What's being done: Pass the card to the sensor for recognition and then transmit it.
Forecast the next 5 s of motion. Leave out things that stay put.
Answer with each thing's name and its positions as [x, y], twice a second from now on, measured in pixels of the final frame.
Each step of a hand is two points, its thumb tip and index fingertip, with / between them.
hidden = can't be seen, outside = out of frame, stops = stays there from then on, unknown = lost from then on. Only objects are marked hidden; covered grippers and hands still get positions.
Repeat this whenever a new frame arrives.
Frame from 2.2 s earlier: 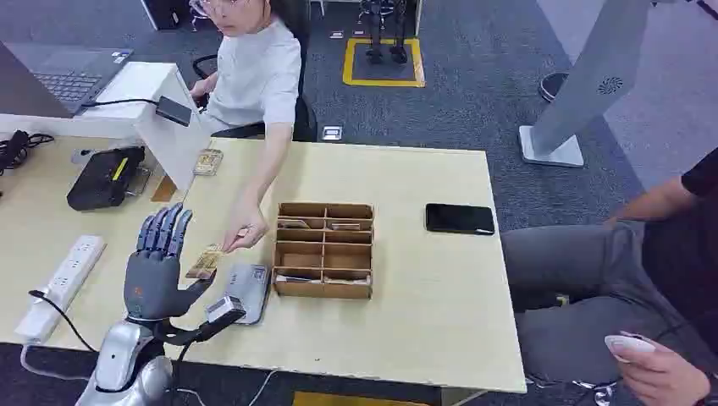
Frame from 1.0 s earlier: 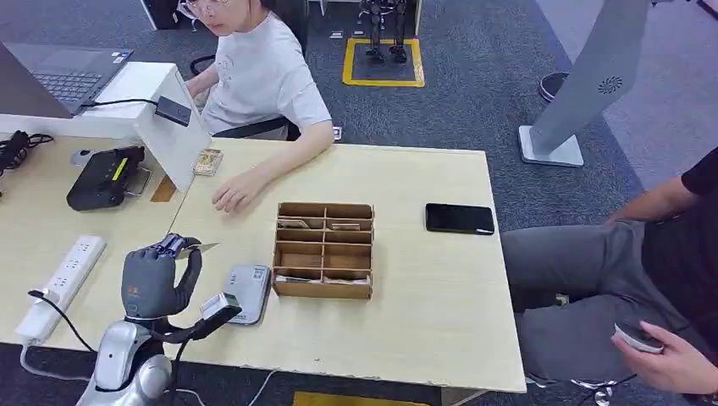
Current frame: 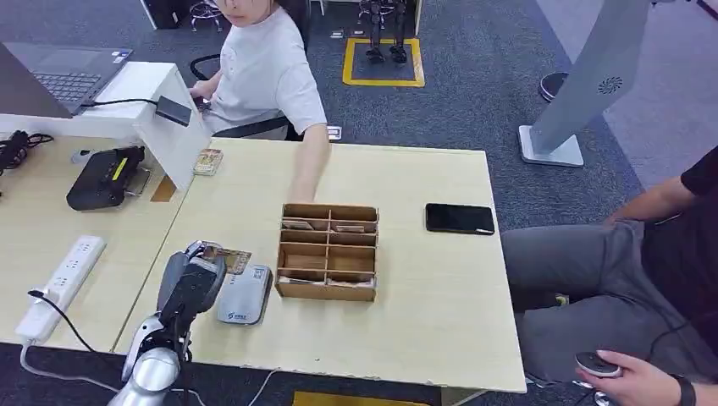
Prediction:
gold printed card: [228, 260] [230, 271] [231, 280] [234, 288] [236, 292] [237, 295] [226, 281] [200, 250] [175, 219] [175, 219] [171, 199]
round white handheld device: [599, 365] [594, 369] [586, 368] [584, 371] [599, 363] [614, 356] [625, 341] [616, 318] [607, 296] [597, 297] [595, 299]
dark smartphone: [200, 103] [181, 68] [162, 57] [168, 64] [177, 59] [187, 55] [194, 61] [201, 80] [209, 99] [204, 99] [203, 100]
robot hand: [222, 259]/[212, 247] [221, 270]/[212, 258] [223, 279]/[215, 267] [226, 285]/[219, 272] [227, 288]/[220, 276] [229, 292]/[221, 280] [217, 278]/[208, 267] [192, 247]/[180, 238] [167, 216]/[151, 210] [167, 216]/[151, 210] [164, 200]/[153, 191]
right hand of person in white (as seen in image): [291, 218]/[294, 230] [286, 217]/[290, 228] [260, 208]/[260, 219] [255, 207]/[250, 216] [256, 210]/[252, 222] [257, 214]/[253, 227] [253, 208]/[249, 223] [248, 196]/[245, 215] [243, 184]/[241, 206] [200, 196]/[204, 213] [183, 188]/[184, 199]
left hand of person in white (as seen in image): [191, 91]/[196, 102] [180, 55]/[176, 67] [169, 54]/[161, 59] [166, 58]/[160, 65] [176, 53]/[168, 59] [185, 48]/[177, 54] [190, 56]/[184, 63] [191, 74]/[190, 83] [192, 91]/[196, 102] stops
hand of person in black: [598, 352]/[577, 370] [593, 357]/[573, 375] [584, 357]/[566, 375] [584, 361]/[564, 377] [601, 354]/[576, 365] [619, 348]/[588, 353] [630, 331]/[597, 337] [616, 312]/[591, 314] [602, 294]/[586, 292] [595, 296]/[576, 294] [598, 297]/[574, 296]

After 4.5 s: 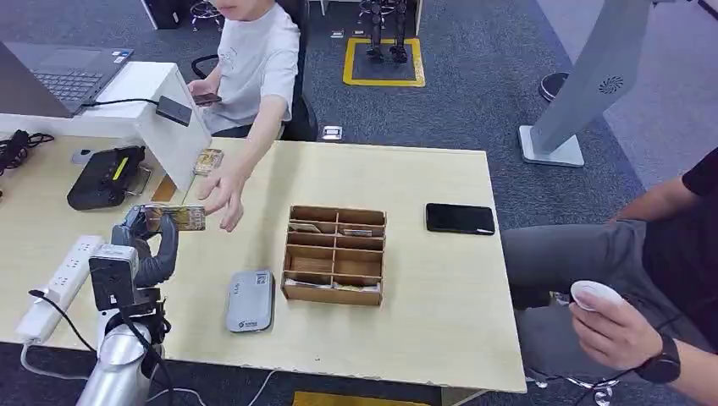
gold printed card: [175, 219] [171, 199] [167, 183] [173, 178] [184, 156] [195, 143] [206, 158] stops
round white handheld device: [597, 297] [595, 299] [593, 301] [600, 304] [649, 286] [696, 260] [670, 265] [633, 273] [608, 280] [598, 292] [599, 302]
dark smartphone: [204, 99] [203, 100] [201, 99] [198, 87] [197, 76] [198, 76] [199, 80] [200, 79] [201, 79] [199, 66] [201, 64]
robot hand: [167, 216]/[151, 210] [164, 200]/[153, 191] [162, 188]/[154, 176] [170, 194]/[152, 166] [190, 209]/[156, 151] [227, 255]/[204, 181] [282, 339]/[287, 253] [300, 345]/[326, 293] [305, 338]/[331, 284] [306, 336]/[331, 283] [297, 325]/[312, 266]
right hand of person in white (as seen in image): [200, 196]/[204, 213] [183, 188]/[184, 199] [171, 180]/[168, 189] [177, 173]/[172, 184] [190, 150]/[183, 161] [196, 139]/[192, 147] [195, 163]/[190, 170] [193, 86]/[202, 74] [188, 85]/[181, 75] [188, 67]/[176, 58] [191, 61]/[178, 53]
left hand of person in white (as seen in image): [188, 87]/[192, 100] [188, 87]/[192, 100] [188, 85]/[192, 99] [187, 74]/[187, 88] [187, 64]/[185, 77] [188, 63]/[186, 77] [190, 65]/[188, 81] [188, 66]/[188, 81] [192, 68]/[191, 82] [197, 57]/[193, 67] [196, 54]/[197, 65]
hand of person in black: [595, 296]/[576, 294] [598, 297]/[574, 296] [602, 298]/[572, 298] [612, 299]/[576, 302] [656, 280]/[626, 281] [699, 252]/[675, 251] [673, 259]/[648, 257] [637, 271]/[611, 266] [615, 279]/[588, 275] [607, 290]/[578, 287] [608, 297]/[578, 298]

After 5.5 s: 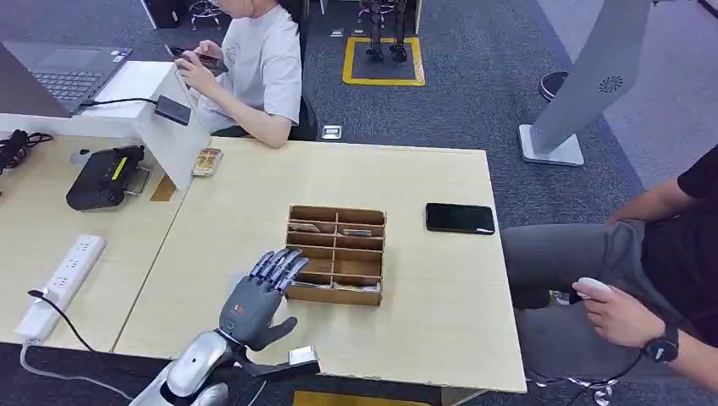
round white handheld device: [593, 289] [582, 283] [574, 281] [572, 282] [570, 282] [569, 281] [569, 280] [569, 281] [570, 283] [578, 283] [639, 257]
robot hand: [295, 320]/[307, 259] [295, 320]/[307, 259] [300, 319]/[312, 259] [309, 319]/[319, 259] [306, 315]/[316, 255] [304, 310]/[311, 250] [303, 308]/[309, 247] [303, 309]/[310, 248] [304, 305]/[308, 258] [304, 293]/[305, 275] [302, 287]/[304, 277]
right hand of person in white (as seen in image): [193, 58]/[183, 52] [192, 60]/[182, 53] [192, 62]/[182, 55] [192, 62]/[182, 56] [192, 63]/[181, 57] [191, 65]/[180, 58] [191, 67]/[179, 60] [198, 84]/[194, 77] [220, 142]/[222, 140] [226, 180]/[221, 188] [210, 162]/[203, 170]
hand of person in black: [604, 287]/[573, 285] [592, 282]/[562, 278] [585, 279]/[554, 276] [583, 279]/[551, 278] [581, 279]/[550, 277] [580, 278]/[549, 276] [580, 278]/[549, 276] [580, 278]/[550, 278] [581, 279]/[553, 280] [586, 278]/[559, 279] [644, 253]/[622, 253]

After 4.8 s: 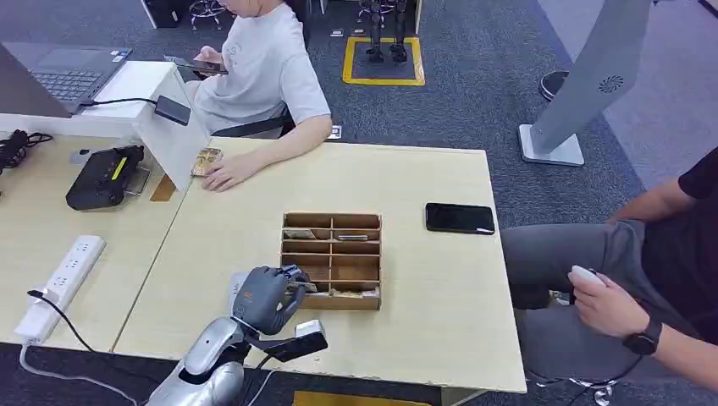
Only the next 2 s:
gold printed card: [300, 285] [300, 285] [296, 262] [282, 247] [252, 223]
round white handheld device: [588, 279] [715, 223] hidden [672, 270] [654, 293]
dark smartphone: [195, 65] [192, 65] [192, 66] [195, 76] [197, 85]
robot hand: [302, 287]/[304, 277] [302, 287]/[304, 277] [289, 258]/[298, 250] [268, 240]/[280, 234] [240, 219]/[250, 213]
right hand of person in white (as seen in image): [211, 166]/[205, 172] [209, 156]/[200, 168] [205, 157]/[194, 164] [202, 161]/[193, 167] [230, 169]/[221, 178]
left hand of person in white (as seen in image): [195, 58]/[194, 68] [192, 57]/[192, 68] [192, 59]/[193, 70] [190, 66]/[191, 79] [187, 73]/[190, 86]
hand of person in black: [596, 275]/[569, 275] [716, 220]/[702, 221] [716, 233]/[710, 245] [695, 256]/[676, 264] [670, 292]/[636, 294]

